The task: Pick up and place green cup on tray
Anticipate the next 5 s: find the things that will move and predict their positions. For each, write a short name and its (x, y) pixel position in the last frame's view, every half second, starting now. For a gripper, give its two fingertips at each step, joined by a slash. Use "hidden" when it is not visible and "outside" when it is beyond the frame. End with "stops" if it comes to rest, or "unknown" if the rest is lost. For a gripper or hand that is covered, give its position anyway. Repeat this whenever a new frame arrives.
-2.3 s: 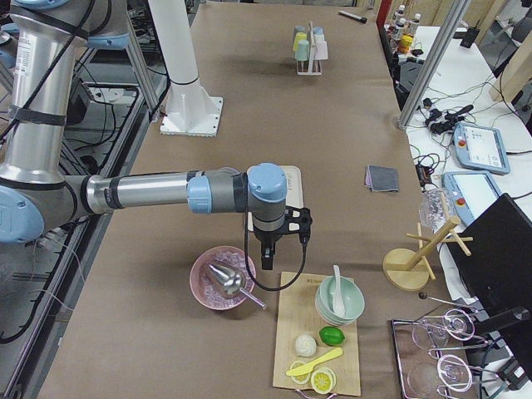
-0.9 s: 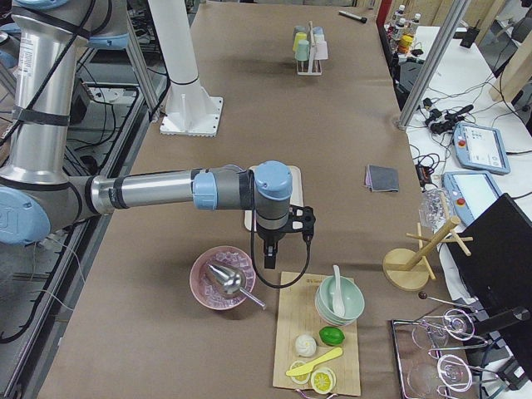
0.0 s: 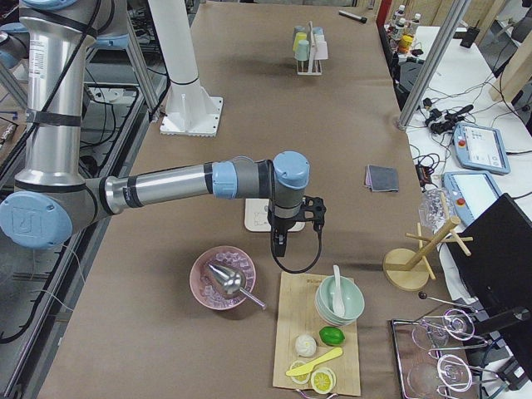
robot's left gripper: outside outside/(303, 5) outside/(304, 4) (293, 5)/(295, 11) (287, 19)/(291, 25) (279, 31)/(283, 38) (273, 41)/(276, 49) (271, 45)/(274, 54) (270, 44)/(272, 55) (270, 41)/(268, 55) (277, 35)/(271, 51)
robot's right gripper: (279, 227)/(278, 254) (286, 214)/(286, 238) (293, 213)/(294, 237) (294, 217)/(294, 240) (296, 224)/(295, 246) (297, 220)/(294, 242) (294, 220)/(292, 241) (289, 225)/(288, 241) (286, 227)/(285, 239) (284, 227)/(283, 238) (283, 230)/(282, 238)

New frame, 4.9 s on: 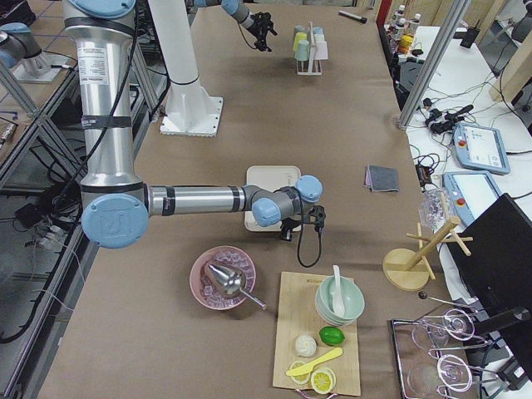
cream rectangular tray: (274, 198) (274, 199) (274, 199) (277, 199) (278, 194) (282, 181) (286, 164) (291, 148) (295, 134) (295, 125) (293, 118)
robot's left gripper: (275, 38)/(269, 53) (281, 29)/(274, 45) (281, 33)/(271, 43) (282, 36)/(272, 39) (284, 40)/(276, 38) (285, 43)/(277, 40) (282, 47)/(276, 45) (280, 49)/(274, 45) (276, 50)/(271, 47) stops
robot's right gripper: (283, 230)/(282, 239) (282, 233)/(282, 237) (282, 232)/(282, 237) (282, 233)/(282, 234) (284, 228)/(283, 229) (286, 211)/(286, 212) (290, 193)/(290, 194) (300, 178)/(300, 179) (304, 163)/(304, 164) (296, 151)/(296, 152) (298, 141)/(298, 142)

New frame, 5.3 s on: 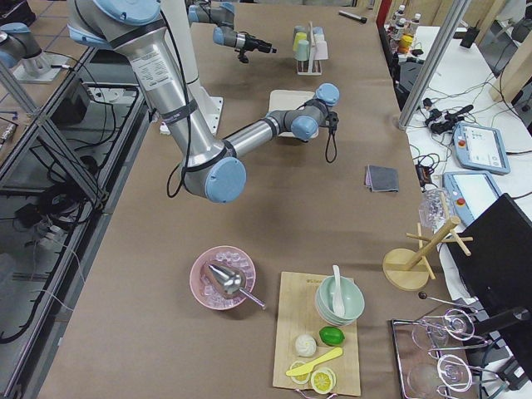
robot's left gripper: (275, 53)/(270, 48) (274, 59)/(270, 52) (276, 60)/(273, 53) (281, 59)/(278, 51) (285, 56)/(282, 48) (288, 55)/(285, 47) (290, 57)/(287, 49) (293, 56)/(290, 48) (295, 56)/(291, 48) stops
robot's right gripper: (298, 138)/(298, 139) (296, 138)/(296, 139) (296, 140)/(295, 141) (297, 136)/(297, 137) (296, 134)/(296, 135) (296, 135)/(296, 137) (297, 131)/(297, 141) (305, 130)/(305, 146) (313, 139)/(312, 155) (314, 157)/(313, 175) (314, 187)/(316, 206)

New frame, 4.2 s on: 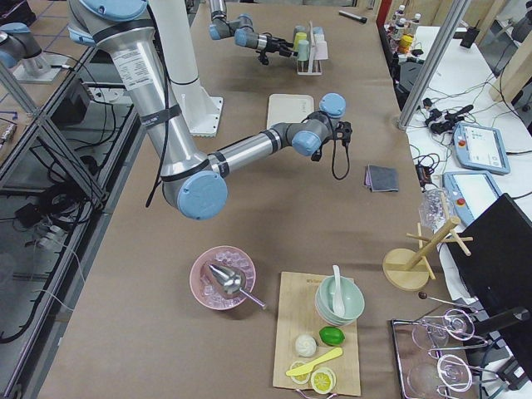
robot's right gripper: (314, 143)/(313, 160) (313, 166)/(313, 184) (313, 195)/(316, 215) (318, 212)/(319, 234) (313, 215)/(313, 239) (302, 216)/(303, 241) (296, 218)/(298, 243) (292, 222)/(295, 248) (291, 223)/(292, 249) (290, 224)/(292, 250) (289, 225)/(290, 252)

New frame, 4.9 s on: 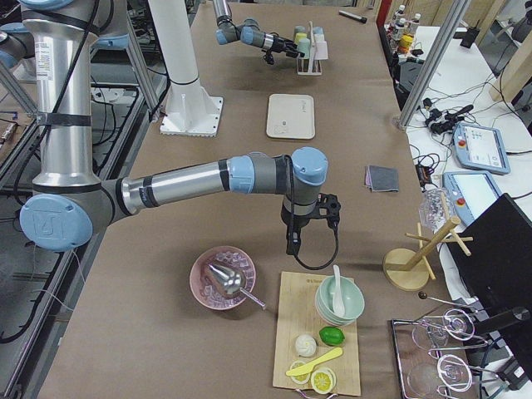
green cup: (303, 48) (303, 44) (303, 40) (303, 36) (303, 33) (303, 30) (303, 36) (301, 47) (299, 57) (299, 62) (299, 66)
robot's left gripper: (302, 57)/(300, 51) (302, 55)/(300, 48) (301, 49)/(299, 43) (300, 45)/(298, 39) (299, 39)/(298, 33) (300, 38)/(299, 33) (302, 43)/(300, 42) (303, 49)/(299, 55) (301, 54)/(295, 65) (300, 59)/(292, 70) (301, 63)/(293, 74)

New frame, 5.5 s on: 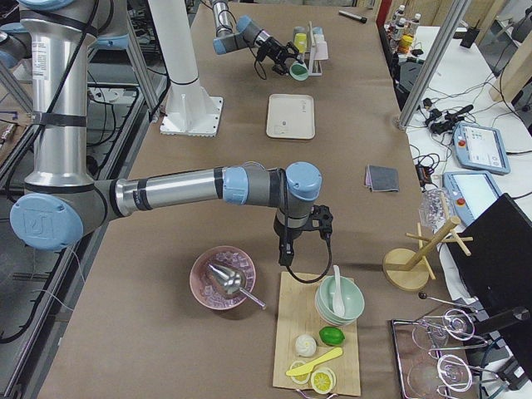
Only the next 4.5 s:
green cup: (298, 71) (300, 72) (302, 74) (303, 75) (302, 80) (301, 85) (298, 89) (295, 93) (295, 96) (296, 98)
robot's left gripper: (301, 67)/(294, 78) (302, 70)/(294, 81) (303, 72)/(295, 83) (306, 71)/(298, 83) (306, 75)/(300, 86) (301, 83)/(296, 93) (298, 87)/(293, 97) (296, 90)/(291, 100) stops

